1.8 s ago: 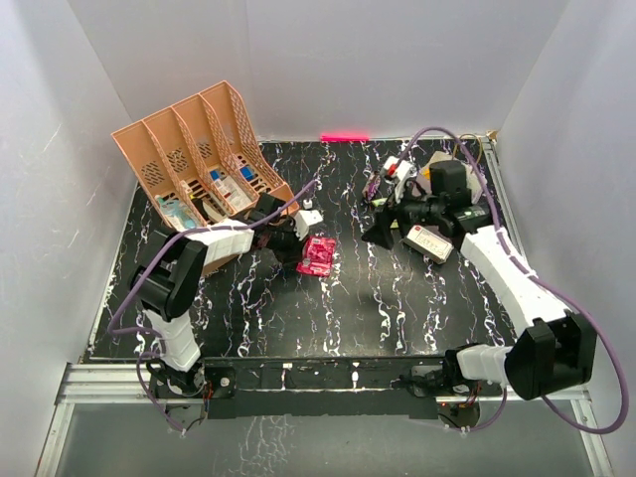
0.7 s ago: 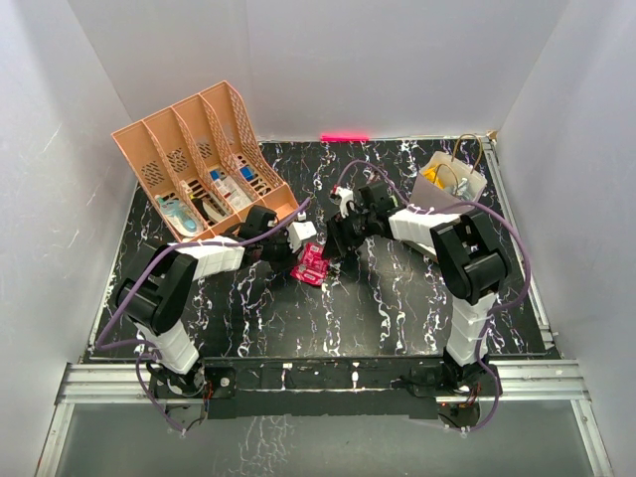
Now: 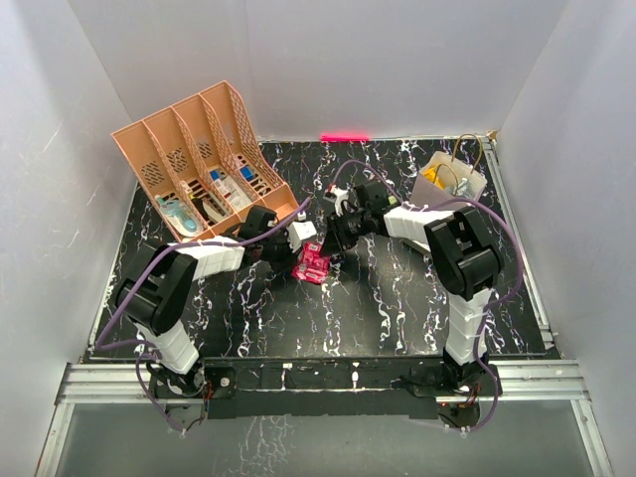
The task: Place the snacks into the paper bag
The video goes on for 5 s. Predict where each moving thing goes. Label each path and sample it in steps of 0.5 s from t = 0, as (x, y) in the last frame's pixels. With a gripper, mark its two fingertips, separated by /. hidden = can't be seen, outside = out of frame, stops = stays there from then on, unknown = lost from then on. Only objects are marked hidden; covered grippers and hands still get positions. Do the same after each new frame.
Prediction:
red snack packet: (312, 263) (342, 229) (381, 189) (452, 140) (464, 159) (451, 171) (447, 183) stops
robot's left gripper: (299, 263)/(299, 264) (294, 226)/(303, 246) (280, 210)/(296, 239) (272, 202)/(292, 230) (270, 206)/(289, 233) (269, 207)/(288, 234) (269, 208)/(289, 235) (269, 208)/(289, 235) (270, 209)/(289, 236) (270, 209)/(289, 236) (267, 205)/(289, 230)
robot's right gripper: (320, 253)/(322, 252) (335, 231)/(336, 230) (386, 180)/(388, 178) (463, 135)/(467, 134) (472, 150)/(475, 148) (456, 166)/(459, 165) (451, 179)/(454, 178) (451, 184)/(459, 178) (451, 178)/(463, 171) (446, 182)/(458, 175) (442, 151)/(461, 141)

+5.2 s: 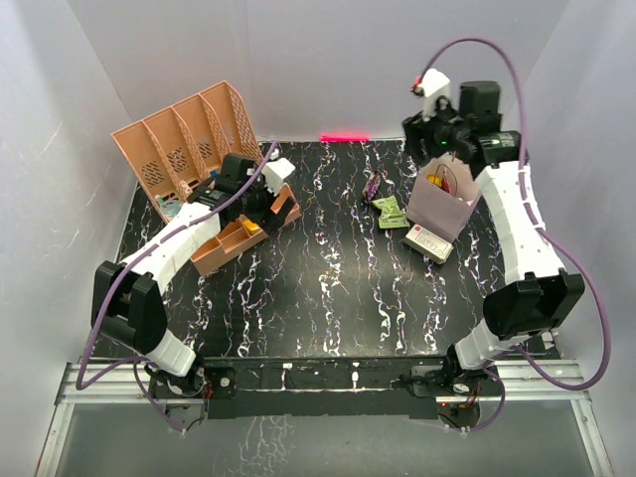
purple-brown candy packet: (372, 186) (372, 186) hidden hidden hidden hidden hidden hidden (358, 178) (360, 174) (370, 160)
robot's left gripper: (259, 200)/(284, 223) (248, 196)/(275, 218) (246, 199)/(272, 221) stops
robot's right gripper: (404, 148)/(425, 133) (347, 184)/(365, 165) (352, 204)/(366, 190) (360, 197)/(371, 187) (362, 193)/(372, 183) (366, 190)/(376, 180) (366, 191)/(373, 185) (368, 190)/(369, 189) (360, 174)/(361, 172) (355, 174)/(357, 172) (363, 150)/(365, 148)

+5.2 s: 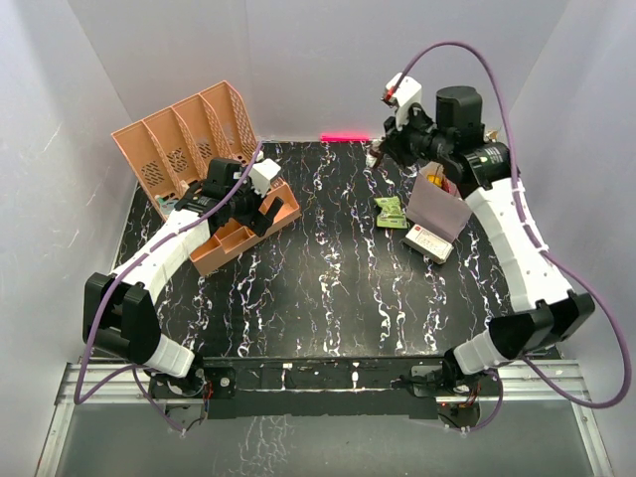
purple-brown candy packet: (375, 154) (427, 160) (461, 167) (462, 168) (460, 177) (460, 181) (460, 185) (458, 188) (456, 189) stops
robot's right gripper: (380, 146)/(382, 144) (453, 140)/(456, 139) (473, 157)/(476, 156) (472, 157)/(475, 157) (466, 164)/(468, 165) (464, 167)/(466, 168) (464, 171)/(469, 173) (465, 166)/(479, 168) (462, 177)/(468, 177) (463, 187)/(467, 187) (458, 172)/(477, 168)

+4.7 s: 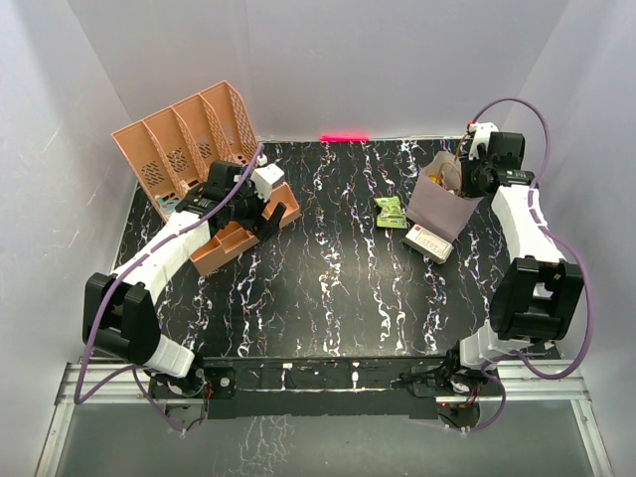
green snack packet: (391, 212) (391, 212) (391, 212) (391, 212) (391, 212) (391, 212) (391, 212) (388, 210) (382, 168) (428, 147) (458, 144)
robot's left gripper: (255, 207)/(279, 229) (252, 208)/(277, 228) (242, 204)/(271, 222) (236, 199)/(265, 217) (236, 198)/(265, 217) (235, 196)/(263, 215) (234, 195)/(263, 215) (234, 195)/(263, 215) (235, 197)/(263, 217) stops
robot's right gripper: (463, 188)/(470, 187) (454, 156)/(481, 150) (403, 144)/(430, 126) (351, 197)/(371, 177) (366, 209)/(384, 193) (378, 211)/(391, 200) (383, 210)/(388, 205) (379, 203)/(381, 201) (375, 159)/(377, 157) (424, 129)/(427, 127) (466, 134)/(469, 133)

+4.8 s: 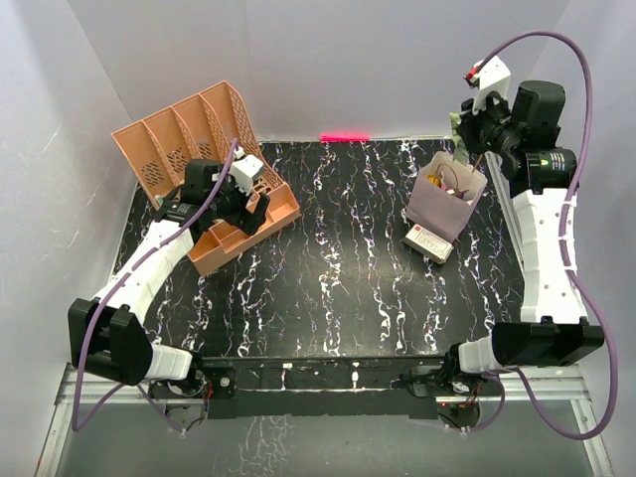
green snack packet: (459, 136) (458, 156) (454, 170) (454, 181) (454, 185) (451, 183) (451, 183) hidden (449, 185) stops
robot's left gripper: (238, 198)/(265, 219) (237, 201)/(264, 221) (237, 200)/(264, 220) (236, 200)/(263, 220) (236, 200)/(263, 220) (236, 200)/(264, 220) (236, 202)/(263, 223) (236, 202)/(263, 223) (235, 202)/(262, 222) (209, 191)/(243, 206) (181, 168)/(221, 178)
robot's right gripper: (458, 128)/(461, 126) (463, 151)/(465, 149) (452, 162)/(454, 161) (451, 174)/(454, 172) (448, 181)/(459, 173) (451, 176)/(464, 166) (446, 184)/(453, 180) (446, 189)/(452, 184) (444, 177)/(463, 164) (420, 155)/(451, 137) (403, 147)/(439, 130)

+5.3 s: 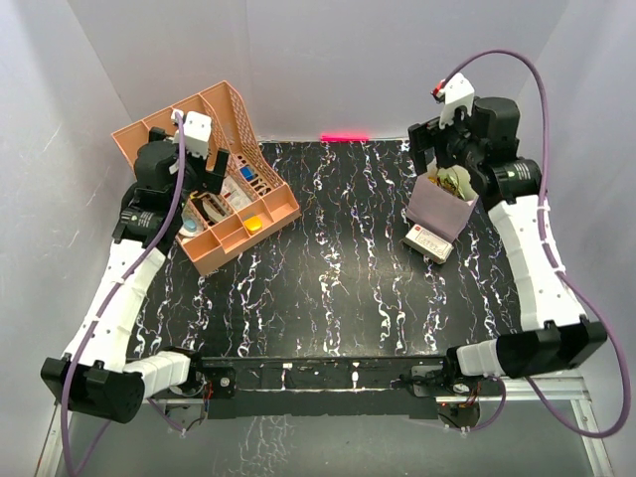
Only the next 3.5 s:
robot's left gripper: (174, 151)/(216, 163) (153, 148)/(200, 157) (165, 153)/(208, 159) (172, 145)/(214, 152) (172, 155)/(214, 163) (176, 157)/(217, 167) (177, 163)/(218, 172) (177, 162)/(218, 171)
robot's right gripper: (410, 151)/(449, 134) (433, 152)/(477, 137) (439, 154)/(484, 140) (446, 144)/(492, 134) (445, 140)/(491, 129) (449, 143)/(497, 132) (451, 148)/(498, 138) (450, 149)/(497, 139)

